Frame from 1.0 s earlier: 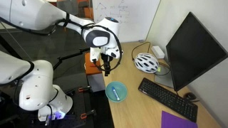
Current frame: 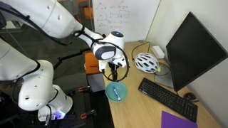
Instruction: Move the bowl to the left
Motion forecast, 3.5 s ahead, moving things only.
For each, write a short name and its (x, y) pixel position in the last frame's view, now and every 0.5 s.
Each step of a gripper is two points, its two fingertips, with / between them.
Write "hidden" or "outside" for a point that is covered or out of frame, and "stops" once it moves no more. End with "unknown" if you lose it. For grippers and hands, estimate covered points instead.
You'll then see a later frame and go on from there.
teal bowl: (116, 92) (116, 92) (116, 92) (119, 88) (119, 79) (119, 69) (119, 64) (119, 60)
blue and white marker: (116, 94) (116, 94) (116, 93) (118, 90) (119, 81) (119, 71) (119, 66) (119, 62)
gripper: (114, 80)/(112, 71) (117, 88)/(115, 80) (119, 87)/(117, 80) (119, 83)/(119, 82) (119, 72)/(119, 72) (119, 62)/(119, 62) (120, 59)/(120, 59) (118, 55)/(118, 55)

